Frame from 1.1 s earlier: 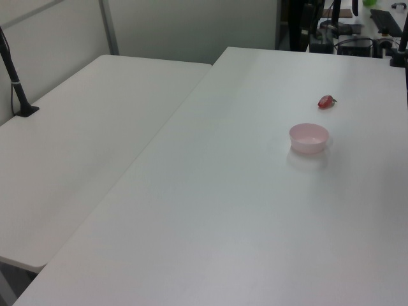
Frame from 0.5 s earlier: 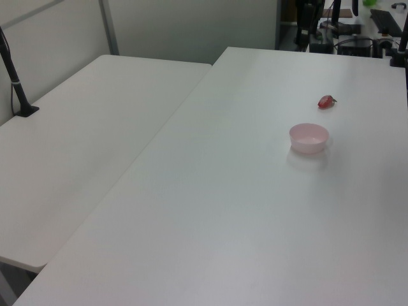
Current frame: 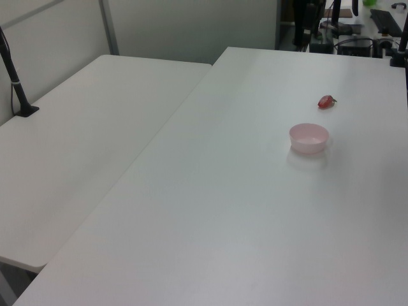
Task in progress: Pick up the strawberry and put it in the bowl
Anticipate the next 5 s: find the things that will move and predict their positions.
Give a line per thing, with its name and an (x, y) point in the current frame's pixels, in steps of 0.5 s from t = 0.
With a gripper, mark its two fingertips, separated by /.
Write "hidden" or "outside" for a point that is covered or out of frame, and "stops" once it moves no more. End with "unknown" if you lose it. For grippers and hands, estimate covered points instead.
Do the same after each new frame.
red strawberry: (327, 102) (327, 102) (327, 102) (327, 102) (326, 102) (323, 99) (315, 105) (310, 128) (311, 138) stops
gripper: (314, 34)/(308, 42) (327, 42)/(338, 52) (325, 65)/(337, 76) (320, 88)/(333, 98) (323, 99)/(332, 107) (321, 102)/(326, 106) (316, 98)/(321, 102) (308, 127)/(312, 134) (302, 116)/(308, 131) (314, 58)/(309, 73) (320, 41)/(311, 54)

